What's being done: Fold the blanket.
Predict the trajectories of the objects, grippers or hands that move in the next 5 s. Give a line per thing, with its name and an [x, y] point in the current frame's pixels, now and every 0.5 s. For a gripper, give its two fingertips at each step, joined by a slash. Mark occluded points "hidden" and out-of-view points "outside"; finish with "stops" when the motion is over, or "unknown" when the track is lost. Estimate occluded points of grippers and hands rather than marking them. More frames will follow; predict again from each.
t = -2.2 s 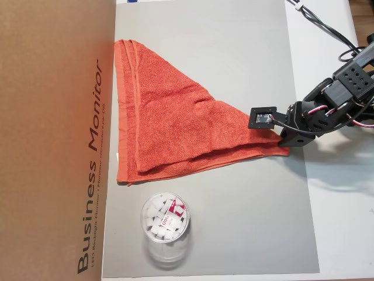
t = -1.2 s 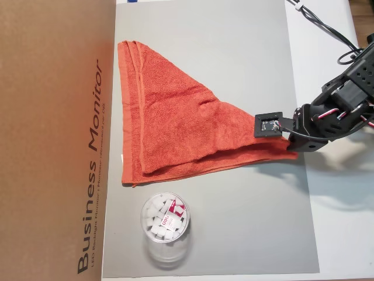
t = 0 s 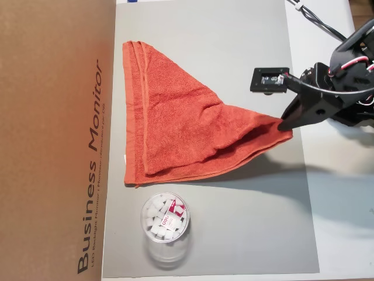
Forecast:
orange-red towel: [184, 121] [177, 117] [180, 121] [187, 128] stops
gripper: [278, 128]/[278, 127] [250, 92]/[251, 92] [208, 44]/[208, 44] [214, 64]/[215, 62] [266, 100]/[268, 92] [275, 112]/[280, 98] [277, 133]/[280, 119] [284, 155]/[284, 140] [279, 164]/[278, 150] [280, 168]/[280, 156] [285, 161]/[285, 161]

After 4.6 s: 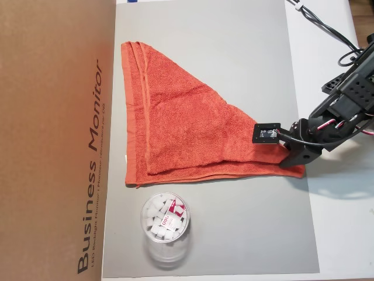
orange-red towel: [187, 128] [188, 128] [185, 126] [178, 121] [173, 115] [166, 105] [162, 96] [160, 89] [157, 87] [155, 88] [154, 89]
gripper: [281, 166]/[282, 158] [285, 161]/[285, 161] [280, 154]/[280, 154] [258, 140]/[258, 140] [237, 113]/[237, 113] [217, 72]/[217, 72] [191, 41]/[191, 40] [165, 18]/[165, 18] [145, 16]/[145, 16] [140, 14]/[140, 14] [138, 17]/[138, 16]

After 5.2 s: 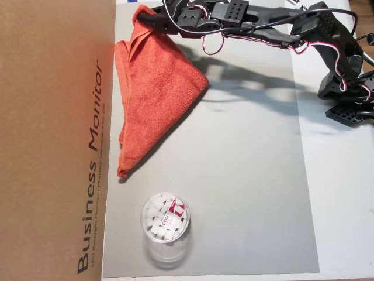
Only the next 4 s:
gripper: [137, 16]/[137, 16] [137, 23]/[137, 23] [133, 29]/[139, 26] [129, 21]/[135, 16] [138, 8]/[138, 8] [139, 7]/[139, 7] [155, 48]/[155, 48] [163, 69]/[163, 69] [173, 88]/[173, 88]

